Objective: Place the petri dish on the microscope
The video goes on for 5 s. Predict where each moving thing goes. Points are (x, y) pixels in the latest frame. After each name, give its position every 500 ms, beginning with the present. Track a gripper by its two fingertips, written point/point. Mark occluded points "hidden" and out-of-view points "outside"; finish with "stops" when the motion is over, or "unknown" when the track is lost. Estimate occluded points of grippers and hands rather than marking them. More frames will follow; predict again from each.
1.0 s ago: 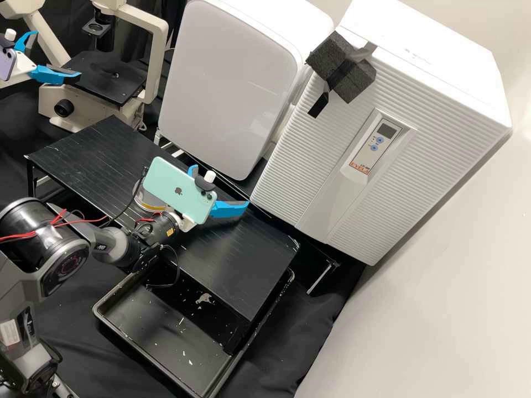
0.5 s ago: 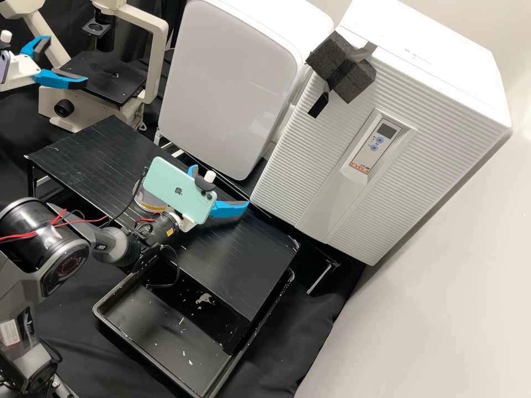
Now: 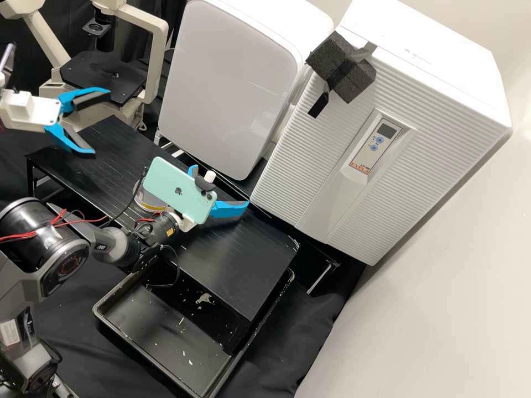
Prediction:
left gripper: (95, 153)/(110, 91) (110, 197)/(142, 138) (113, 208)/(151, 157) (122, 206)/(157, 157) (124, 214)/(158, 166) (135, 215)/(163, 167) (144, 214)/(166, 169) (143, 214)/(165, 171) (144, 214)/(165, 172) (146, 213)/(164, 174) (148, 211)/(162, 175)

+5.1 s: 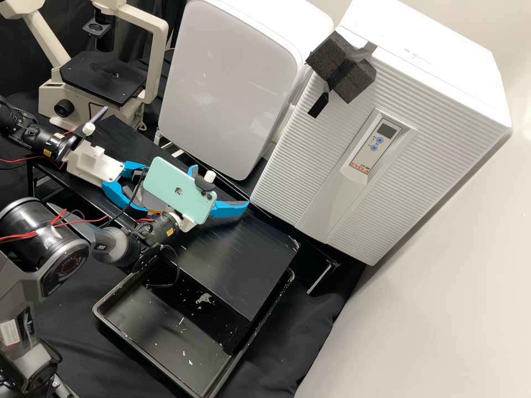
clear petri dish with yellow rim: (154, 196) (150, 181) (118, 126) (105, 109) (119, 108) (107, 94) (100, 79) (100, 71) stops
left gripper: (148, 211)/(162, 176) (147, 196)/(161, 161) (124, 136)/(120, 109) (113, 116)/(104, 93) (124, 115)/(119, 90) (115, 103)/(103, 75) (112, 87)/(93, 61) (113, 81)/(92, 54) (114, 80)/(91, 53) (110, 81)/(82, 50) (96, 80)/(59, 46)

